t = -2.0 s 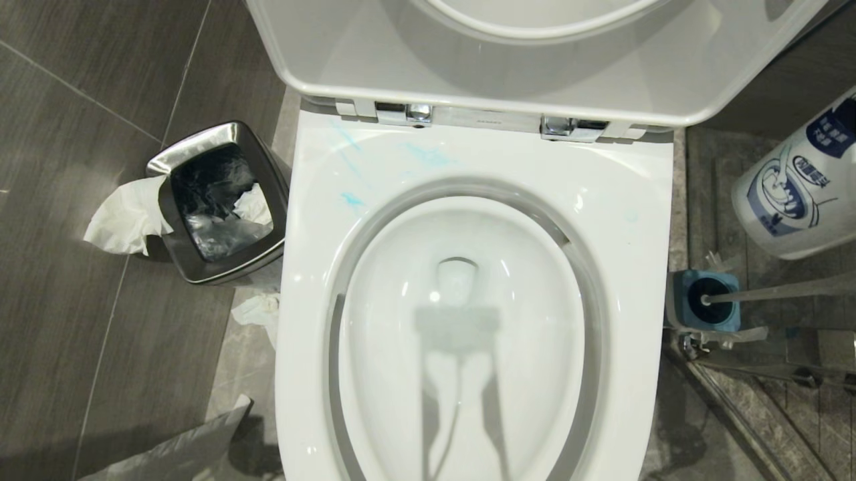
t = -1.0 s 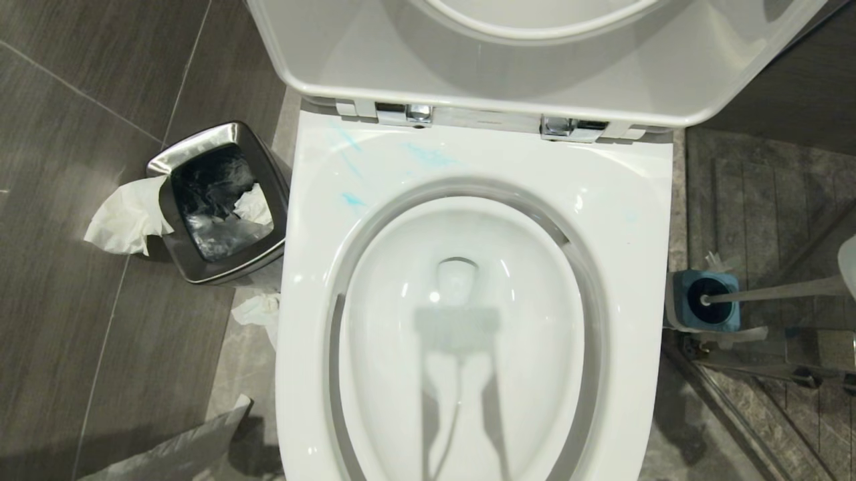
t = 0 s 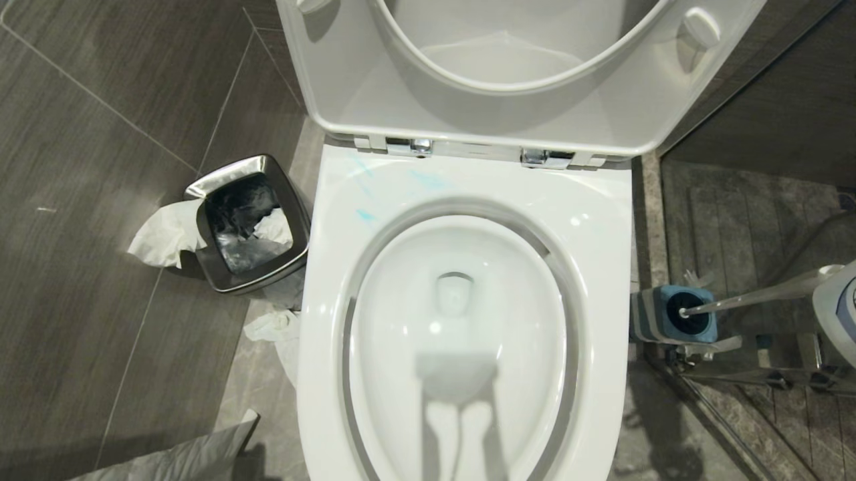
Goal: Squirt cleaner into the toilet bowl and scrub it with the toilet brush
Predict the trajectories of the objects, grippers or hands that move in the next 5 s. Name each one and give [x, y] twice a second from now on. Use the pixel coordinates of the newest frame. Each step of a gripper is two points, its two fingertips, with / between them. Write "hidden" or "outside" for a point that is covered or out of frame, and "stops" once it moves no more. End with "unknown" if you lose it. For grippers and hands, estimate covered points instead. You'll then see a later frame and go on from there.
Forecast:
white cleaner bottle with orange cap: [841, 307] [839, 299] [837, 291] [825, 243] [787, 176] [720, 163] [648, 184] [586, 194] [573, 206] [569, 215] [566, 217]
black robot gripper: outside outside outside outside outside [667, 156]/[731, 149] [596, 168]/[654, 163] [544, 191]/[594, 174] [550, 222]/[571, 183] [550, 233]/[554, 189] [551, 238]/[546, 193]

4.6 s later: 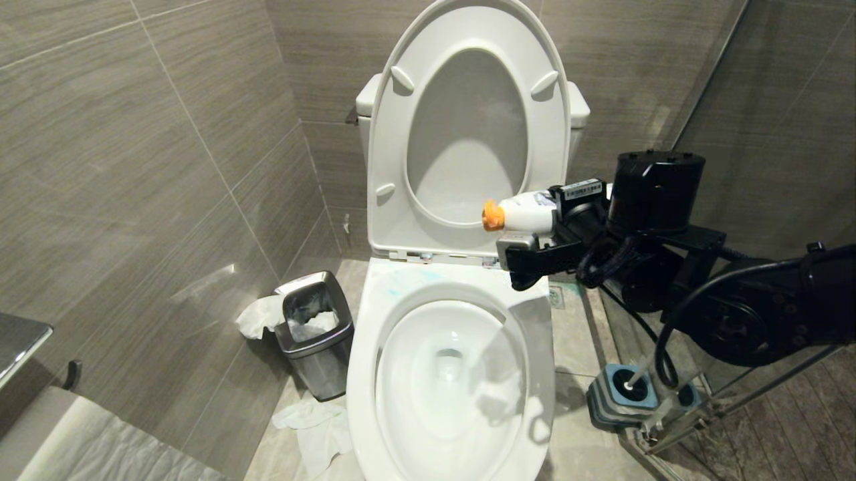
black robot gripper: [550, 235]/[551, 190] [551, 238]/[545, 194] [552, 241]/[538, 199] [559, 234]/[541, 195] [556, 230]/[539, 190] [545, 235]/[526, 195] [543, 235]/[521, 198] [544, 234]/[521, 197] [546, 241]/[537, 200] [539, 240]/[553, 197] [530, 218]/[572, 189]

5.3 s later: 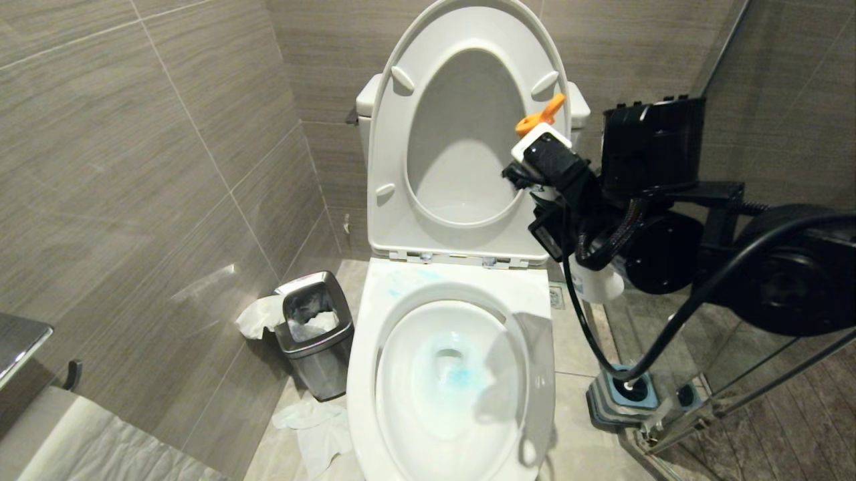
white cleaner bottle with orange cap: [572, 210] [622, 215] [703, 200] [700, 195] [683, 191] [666, 187] [659, 187] [652, 187] [652, 191] [661, 199] [661, 204]
black robot gripper: [532, 198]/[588, 187] [585, 175]/[651, 180] [668, 164]/[735, 167] [664, 169]/[727, 168] [647, 175]/[704, 172] [630, 181]/[681, 175] [624, 182]/[674, 176] [620, 182]/[669, 177] [622, 185]/[669, 182] [633, 193]/[677, 191] [635, 198]/[677, 196]

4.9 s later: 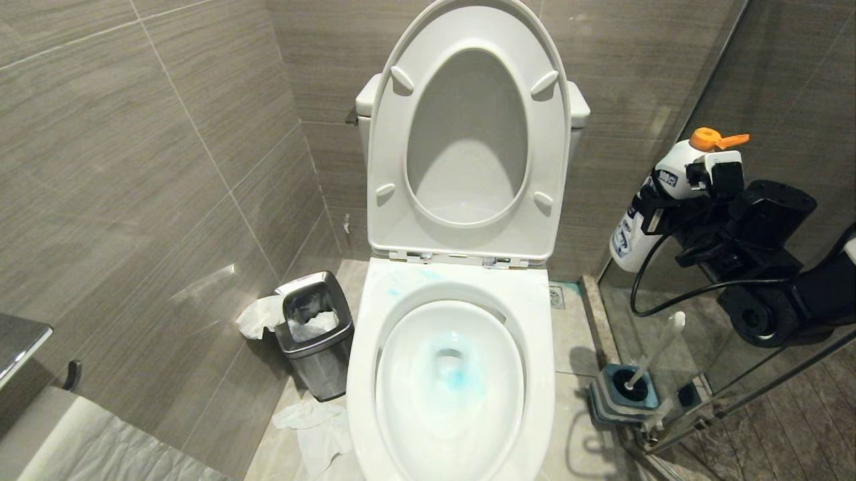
white cleaner bottle with orange cap: [662, 203] [655, 212] [648, 221] [642, 222] [636, 222] [629, 222] [629, 214] [622, 219] [614, 224] [611, 232] [608, 240]
black robot gripper: [635, 196]/[678, 195] [630, 206]/[672, 205] [625, 216]/[666, 215] [620, 218]/[659, 217] [614, 219]/[652, 219] [608, 220]/[645, 220] [607, 211]/[643, 212] [601, 218]/[637, 218] [595, 225]/[630, 224] [592, 233]/[627, 232] [590, 241]/[624, 240]

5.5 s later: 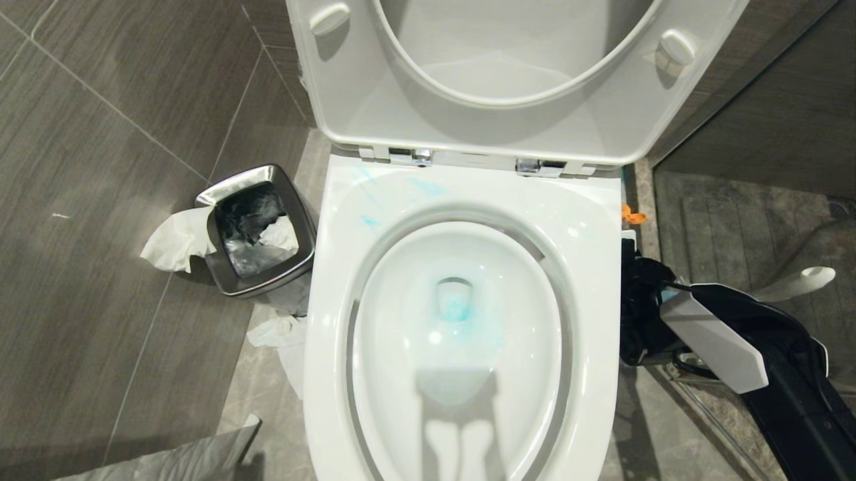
black robot gripper: [588, 250]/[622, 249] [589, 251]/[623, 249] [590, 251]/[623, 250] [589, 249]/[622, 248] [584, 246]/[618, 244] [580, 249]/[617, 247] [579, 254]/[619, 248] [579, 258]/[622, 249] [594, 263]/[634, 247] [646, 253]/[681, 241] [722, 240]/[758, 240]

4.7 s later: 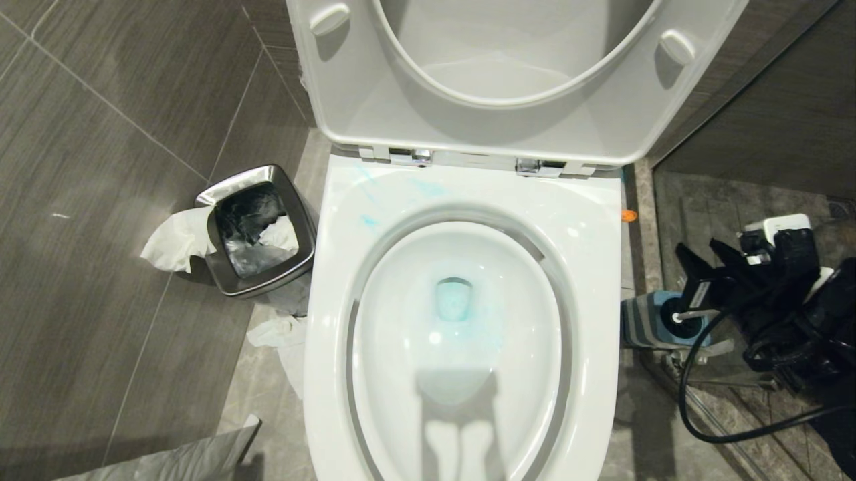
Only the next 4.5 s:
black robot gripper: [678, 243]/[712, 239] [761, 236]/[799, 240] [811, 232]/[851, 240] outside outside [775, 369]/[815, 375] [733, 355]/[789, 368] [716, 327]/[784, 336] [725, 313]/[800, 314] [716, 314]/[790, 315]

